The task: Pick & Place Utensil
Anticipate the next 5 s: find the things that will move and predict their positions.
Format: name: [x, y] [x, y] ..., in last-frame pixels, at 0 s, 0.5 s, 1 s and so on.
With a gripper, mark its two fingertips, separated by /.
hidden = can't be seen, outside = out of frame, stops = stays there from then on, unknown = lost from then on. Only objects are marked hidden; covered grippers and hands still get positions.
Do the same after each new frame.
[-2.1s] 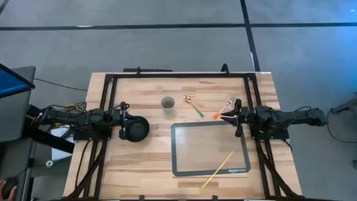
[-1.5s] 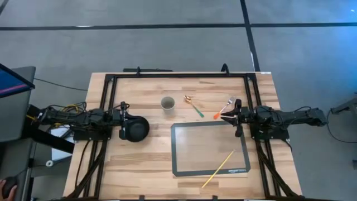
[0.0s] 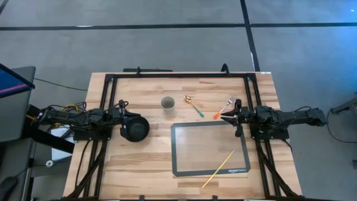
black bowl: [136, 129] [136, 129] [136, 129] [136, 129] [136, 129] [136, 129] [136, 129] [136, 129] [136, 129] [138, 129] [147, 132]
robot's left gripper: [141, 115]/[141, 116] [141, 115]/[141, 116] [141, 115]/[141, 116] [141, 115]/[141, 115] [137, 111]/[137, 112] [136, 104]/[136, 107] [150, 112]/[150, 116] [145, 142]/[146, 145] [143, 137]/[145, 140] stops
robot's right gripper: [221, 117]/[221, 114] [221, 117]/[221, 114] [221, 117]/[221, 114] [221, 117]/[221, 114] [221, 115]/[221, 113] [228, 107]/[228, 103] stops

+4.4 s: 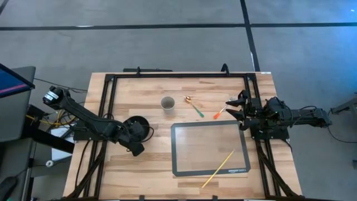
black bowl: [136, 129] [145, 131] [154, 134] [182, 143] [201, 155] stops
robot's left gripper: [140, 136]/[142, 140] [141, 137]/[142, 140] [148, 140]/[148, 140] [178, 153]/[178, 153] [197, 163]/[197, 163] [197, 165]/[197, 167] [198, 165]/[197, 170] [181, 123]/[182, 127] [176, 115]/[177, 118] [175, 111]/[177, 115] [175, 110]/[177, 114]
robot's right gripper: [226, 109]/[226, 103] [226, 109]/[226, 103] [226, 109]/[226, 103] [227, 108]/[227, 102] [229, 106]/[229, 100] [231, 105]/[231, 99] [231, 105]/[231, 99] [230, 106]/[230, 100] [223, 113]/[222, 108] [218, 112]/[220, 108] [224, 107]/[228, 106]

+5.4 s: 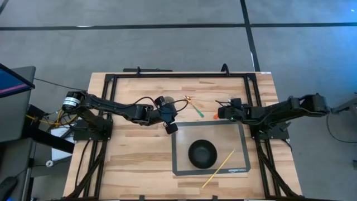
fork with orange handle: [224, 109] [224, 107] [220, 106] [220, 106] [219, 106] [216, 128] [215, 149] [211, 154] stops
robot's left gripper: [175, 110]/[177, 114] [175, 110]/[177, 114] [175, 110]/[177, 114] [175, 110]/[177, 114] [175, 110]/[177, 114] [173, 112]/[174, 116] [177, 117]/[179, 121] [181, 123]/[182, 126] [188, 143]/[187, 148] [190, 150]/[190, 152] [190, 149]/[190, 150]
robot's right gripper: [224, 106]/[227, 106] [223, 104]/[225, 104] [218, 105]/[219, 105] [218, 106]/[220, 105] [217, 107]/[217, 106] [209, 115]/[209, 115] [211, 151]/[211, 151] [209, 153]/[209, 153] [206, 155]/[206, 155] [205, 157]/[206, 154] [205, 153]/[205, 150]

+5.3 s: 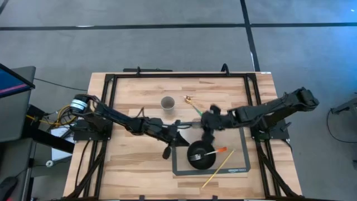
gold spoon with green handle: [194, 106] [194, 106] [194, 106] [195, 108] [202, 131] [206, 144] [206, 144] [206, 144] [206, 144] [205, 145] [204, 147]
robot's left gripper: [189, 145]/[189, 146] [178, 131]/[178, 133] [175, 127]/[175, 129] stops
robot's right gripper: [198, 125]/[199, 122] [196, 110]/[197, 107] [192, 109]/[194, 107] [197, 111]/[197, 110] [206, 134]/[206, 134] [209, 137]/[209, 137] [215, 133]/[216, 130] [228, 136]/[228, 133] [227, 154]/[227, 151] [216, 149]/[219, 143] [216, 149]/[217, 146]

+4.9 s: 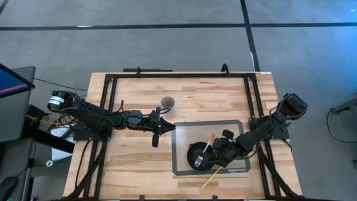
black bowl: [201, 156] [201, 156] [201, 156] [201, 156] [201, 156] [200, 157] [196, 157] [194, 157] stops
fork with orange handle: [205, 150] [205, 150] [205, 150] [205, 150] [205, 150] [204, 150] [201, 151] [198, 151] stops
gold spoon with green handle: [204, 147] [205, 145] [205, 145] [205, 145] [205, 145] [204, 146] [202, 147] [202, 147] [208, 145] [221, 140] [220, 142]
robot's right gripper: [215, 150]/[217, 145] [222, 147]/[222, 147] [219, 152]/[220, 149] [216, 152]/[217, 146] [217, 150]/[218, 148] [218, 149]/[218, 149] [208, 150]/[208, 146] [205, 147]/[206, 143] [207, 147]/[207, 146] [224, 139]/[224, 139] [224, 142]/[224, 142]

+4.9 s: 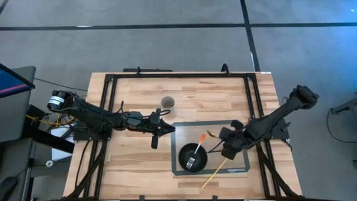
gold spoon with green handle: [222, 139] [214, 152] [209, 155] [205, 156] [205, 156] [202, 156] [199, 156] stops
robot's left gripper: [175, 129]/[175, 130] [175, 140]/[174, 141] [183, 153]/[183, 153] [185, 158]/[185, 158] [183, 160]/[183, 160] [182, 159]/[182, 159] [182, 158]/[182, 158] [182, 157]/[182, 157] [182, 151]/[182, 152] [179, 145]/[179, 145] [182, 134]/[182, 134]
robot's right gripper: [224, 140]/[224, 140] [217, 152]/[217, 152] [212, 154]/[212, 154] [209, 156]/[209, 156] [209, 157]/[209, 157] [209, 157]/[209, 157] [205, 158]/[204, 156] [204, 157]/[203, 155] [213, 152]/[212, 150] [220, 167]/[220, 167] [218, 168]/[217, 166]

